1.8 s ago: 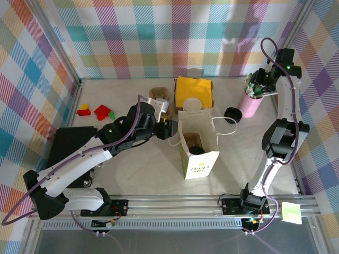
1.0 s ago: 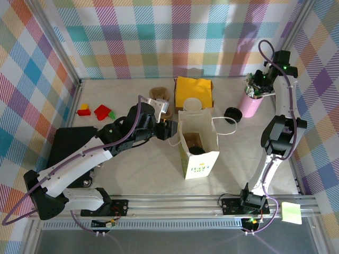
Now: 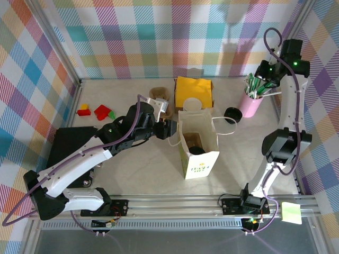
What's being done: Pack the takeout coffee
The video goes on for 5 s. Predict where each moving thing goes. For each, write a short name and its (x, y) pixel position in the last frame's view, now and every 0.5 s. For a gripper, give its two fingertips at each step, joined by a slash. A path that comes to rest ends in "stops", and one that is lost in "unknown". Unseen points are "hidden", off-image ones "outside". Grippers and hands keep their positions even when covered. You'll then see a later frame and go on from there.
green straw: (256, 87) (258, 81) (247, 84) (227, 90) (208, 114) (196, 128) (190, 134) (187, 140) (185, 143) (184, 143) (182, 143)
white paper bag: (198, 144) (198, 144) (198, 144) (198, 144) (198, 144) (195, 144) (193, 144) (191, 144) (189, 144) (188, 145) (186, 145)
robot's left gripper: (166, 121)/(175, 123) (165, 120)/(174, 123) (165, 121)/(173, 123) (168, 123)/(177, 125) (177, 128)/(183, 129) (177, 126)/(179, 126) (176, 126)/(178, 126) (175, 126)/(176, 127) (170, 127)/(172, 127) (164, 125)/(170, 125) (158, 122)/(167, 123)
robot's right gripper: (257, 74)/(258, 74) (265, 63)/(266, 63) (267, 61)/(267, 62) (241, 69)/(242, 69) (221, 98)/(221, 98) (202, 114)/(202, 114) (190, 113)/(196, 113) (200, 87)/(211, 86) (202, 83)/(212, 83) (197, 86)/(207, 86) (198, 83)/(209, 84)

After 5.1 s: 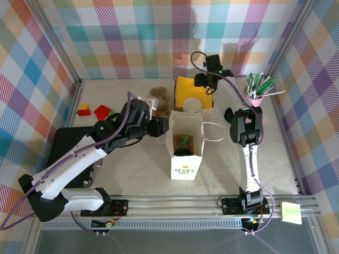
yellow napkin: (194, 92) (194, 92) (194, 92) (194, 92) (194, 92) (194, 92) (194, 92) (194, 88) (197, 73) (197, 70) (187, 98)
robot's left gripper: (157, 121)/(167, 122) (155, 120)/(164, 121) (154, 119)/(163, 120) (153, 119)/(162, 121) (151, 119)/(161, 120) (151, 118)/(160, 120) (151, 118)/(159, 119) (149, 118)/(158, 119) (147, 120)/(156, 121) (153, 122)/(162, 123) (159, 124)/(168, 126)
robot's right gripper: (198, 82)/(208, 83) (198, 89)/(208, 90) (197, 93)/(206, 94) (199, 93)/(203, 94) (197, 93)/(205, 94) (196, 93)/(205, 94) (200, 96)/(204, 96) (201, 93)/(203, 93) (205, 72)/(206, 72) (216, 56)/(217, 56) (197, 102)/(198, 102)

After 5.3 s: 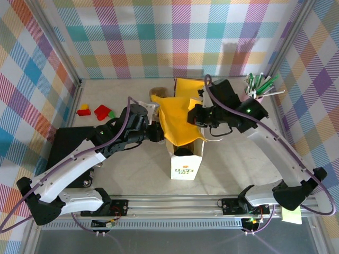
yellow napkin: (179, 119) (179, 129) (183, 134) (185, 135) (185, 135) (185, 135) (185, 135) (185, 135) (185, 137) stops
robot's left gripper: (160, 126)/(168, 128) (159, 126)/(167, 127) (156, 126)/(165, 127) (155, 126)/(164, 128) (154, 126)/(162, 127) (153, 126)/(161, 127) stops
robot's right gripper: (188, 119)/(188, 120) (187, 128)/(187, 128) (194, 135)/(194, 135) (188, 132)/(195, 130) (177, 126)/(185, 126) (175, 134)/(180, 133) (176, 134)/(184, 133) (172, 139)/(180, 138) (176, 140)/(178, 139) (177, 144)/(181, 144) (176, 131)/(183, 130)

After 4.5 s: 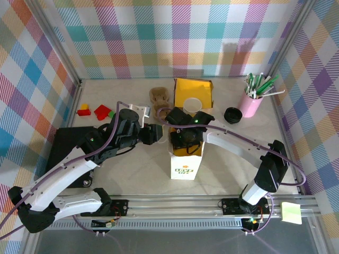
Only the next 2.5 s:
robot's left gripper: (152, 127)/(161, 128) (151, 126)/(160, 127) (113, 110)/(132, 108) (85, 126)/(104, 119) (91, 133)/(109, 126) (100, 126)/(118, 121)
robot's right gripper: (177, 144)/(181, 144) (176, 131)/(183, 130) (224, 114)/(241, 116) (236, 127)/(255, 134) (224, 124)/(242, 125) (222, 123)/(239, 122)

